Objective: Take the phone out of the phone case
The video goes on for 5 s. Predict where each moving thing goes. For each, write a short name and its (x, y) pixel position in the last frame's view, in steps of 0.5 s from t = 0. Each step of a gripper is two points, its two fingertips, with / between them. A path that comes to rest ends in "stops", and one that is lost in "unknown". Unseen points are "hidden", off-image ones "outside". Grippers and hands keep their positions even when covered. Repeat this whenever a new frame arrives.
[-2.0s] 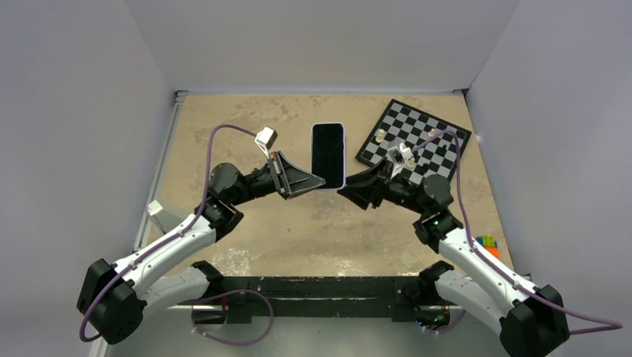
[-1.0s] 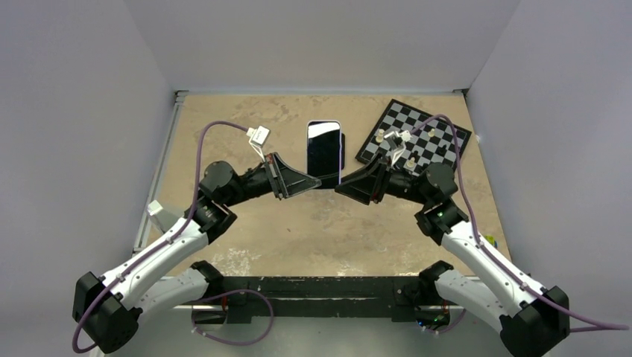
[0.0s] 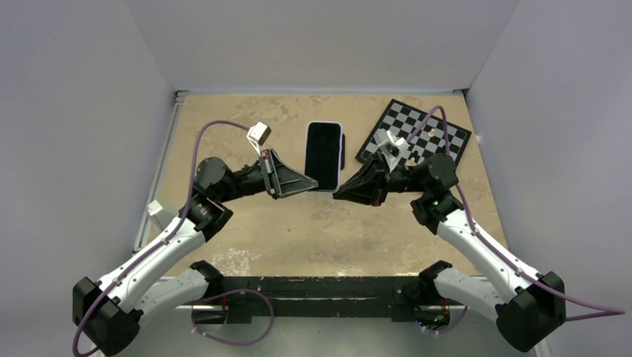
black smartphone: (323, 157) (316, 148) (315, 142) (314, 132) (314, 133) (313, 134) (309, 131) (299, 126) (301, 130) (297, 132) (285, 134)
lavender phone case: (323, 157) (316, 148) (316, 142) (314, 132) (315, 133) (313, 134) (309, 131) (301, 126) (323, 137) (331, 164) (324, 205)
robot's left gripper: (318, 183)/(318, 183) (315, 181)/(314, 181) (317, 165)/(317, 164) (318, 159)/(317, 159) (317, 159)/(316, 159) (316, 160)/(316, 159) (315, 156)/(314, 155) (308, 150)/(307, 150) (312, 163)/(312, 163) (309, 164)/(309, 164) (290, 154)/(291, 154)
robot's right gripper: (333, 193)/(333, 192) (337, 188)/(339, 177) (325, 188)/(329, 175) (322, 162)/(324, 159) (318, 165)/(321, 159) (316, 167)/(318, 162) (315, 160)/(317, 158) (312, 153)/(312, 153) (329, 160)/(329, 160) (345, 169)/(346, 169) (340, 216)/(340, 216)

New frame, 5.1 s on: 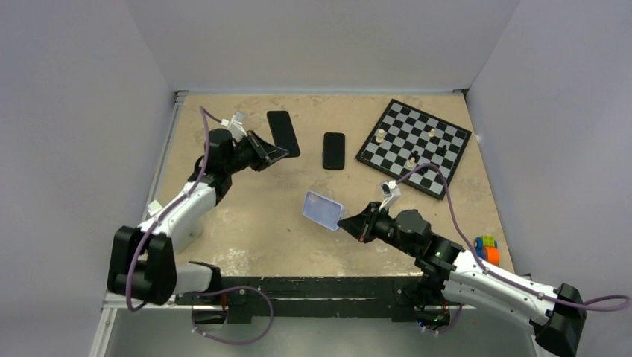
black smartphone: (283, 134) (284, 116) (283, 119) (283, 124) stops
lavender phone case: (323, 211) (322, 216) (323, 221) (322, 223) (313, 229) (295, 247) (299, 251) stops
phone in black case: (334, 151) (334, 151) (334, 151) (334, 151) (334, 151) (334, 151) (334, 151) (334, 151) (334, 151) (334, 159) (335, 173)
robot's left gripper: (286, 152)/(287, 152) (282, 129)/(283, 129) (281, 136)/(282, 135) (275, 136)/(283, 131) (259, 124)/(271, 120) (276, 143)/(289, 144) (274, 137)/(286, 140) (276, 139)/(289, 142) (279, 140)/(291, 142) (280, 140)/(291, 143) (283, 143)/(294, 144)
robot's right gripper: (339, 222)/(339, 222) (340, 226)/(340, 226) (342, 230)/(342, 230) (343, 232)/(343, 232) (332, 239)/(332, 239) (314, 250)/(315, 250) (322, 216)/(343, 218) (324, 149)/(347, 151) (324, 148)/(346, 148) (325, 145)/(343, 145) (322, 155)/(340, 153)

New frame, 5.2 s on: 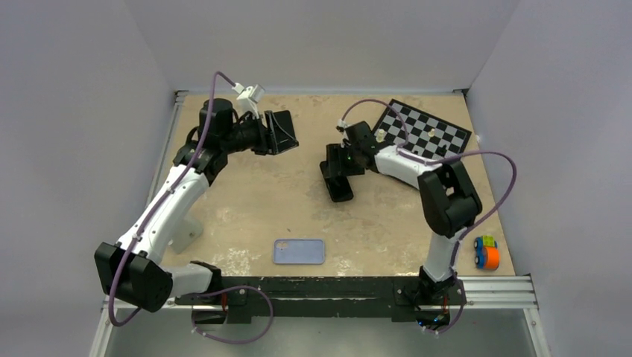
phone in black case: (336, 180) (326, 183) (317, 183) (321, 180) (329, 179) (336, 182) (335, 175) (341, 150) (341, 164) (329, 209) (322, 220)
robot's left gripper: (286, 141)/(297, 142) (304, 166)/(310, 158) (310, 164)/(314, 159) (314, 164)/(315, 163) (327, 154)/(327, 154) (333, 161)/(333, 161) (326, 155)/(326, 155) (312, 154)/(315, 151) (268, 169)/(287, 180) (316, 194)/(321, 215) (324, 220)/(323, 222)
robot's right gripper: (326, 175)/(344, 173) (314, 178)/(328, 174) (307, 176)/(323, 172) (311, 173)/(328, 170) (330, 209)/(335, 205) (334, 202)/(336, 198) (334, 198)/(336, 195) (336, 176)/(336, 176) (353, 165)/(355, 165) (336, 224)/(336, 222) (334, 230)/(335, 227)

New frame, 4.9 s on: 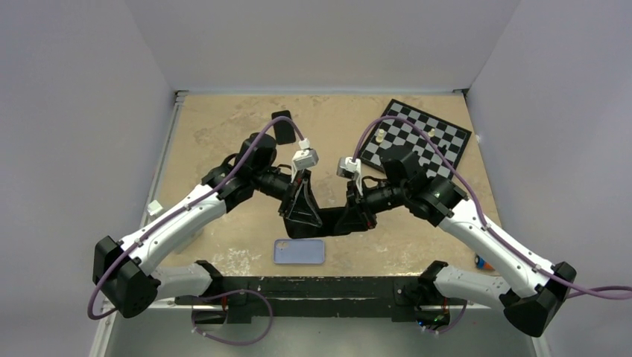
phone in black case: (322, 222) (322, 213) (326, 201) (321, 200) (316, 199) (318, 216) (313, 203) (310, 181) stops
robot's left gripper: (324, 220)/(323, 223) (325, 210)/(325, 212) (330, 195)/(330, 197) (324, 191)/(324, 199) (328, 200)/(328, 203) (327, 204)/(327, 206) (313, 185)/(314, 187) (315, 162)/(315, 162) (317, 161)/(317, 161) (317, 163)/(317, 163) (317, 166)/(316, 166)
robot's right gripper: (335, 229)/(335, 226) (334, 223)/(336, 209) (350, 196)/(350, 189) (343, 183)/(343, 181) (329, 180)/(329, 178) (325, 194)/(325, 191) (327, 187)/(334, 177) (330, 211)/(331, 204) (332, 213)/(331, 206) (329, 214)/(328, 208) (327, 213)/(327, 212)

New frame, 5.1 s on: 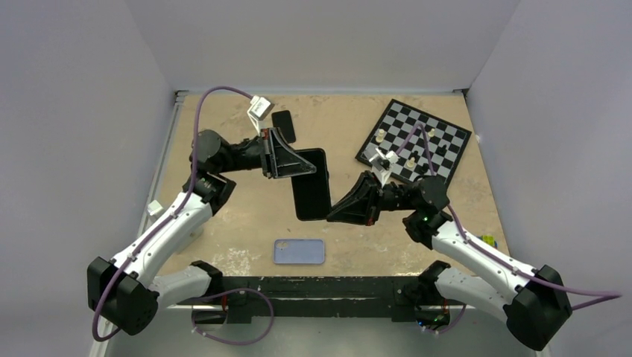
phone in black case: (311, 184) (300, 181) (297, 168) (301, 152) (303, 146) (304, 145) (303, 148) (301, 151) (303, 158) (305, 164) (305, 169)
robot's left gripper: (316, 166)/(316, 167) (309, 161)/(307, 162) (299, 146)/(299, 146) (298, 125)/(297, 124) (296, 121)/(295, 120) (298, 121)/(297, 120) (299, 121)/(298, 120) (298, 128)/(296, 127) (301, 128)/(300, 126) (305, 139)/(303, 139) (310, 144)/(308, 145)
robot's right gripper: (326, 215)/(326, 215) (310, 211)/(309, 210) (314, 205)/(314, 187) (297, 201)/(300, 187) (300, 185)/(304, 175) (300, 183)/(305, 169) (299, 177)/(300, 174) (296, 181)/(299, 175) (301, 182)/(304, 176) (321, 210)/(329, 196) (326, 206)/(327, 194)

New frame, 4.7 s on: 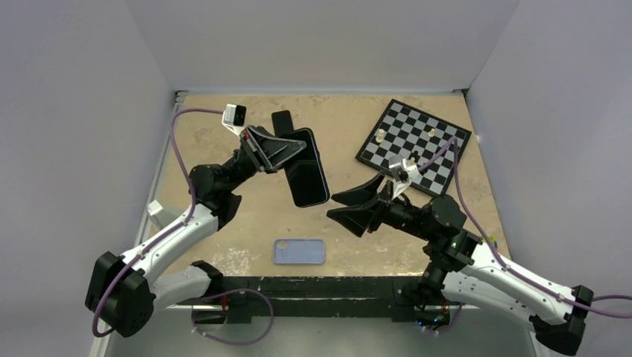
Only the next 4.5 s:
robot's right gripper: (327, 211)/(331, 196) (325, 202)/(325, 196) (324, 196)/(325, 192) (323, 193)/(323, 189) (327, 186)/(329, 180) (340, 192)/(341, 186) (328, 197)/(327, 194) (327, 201)/(327, 197) (316, 198)/(316, 194) (303, 185)/(303, 184)

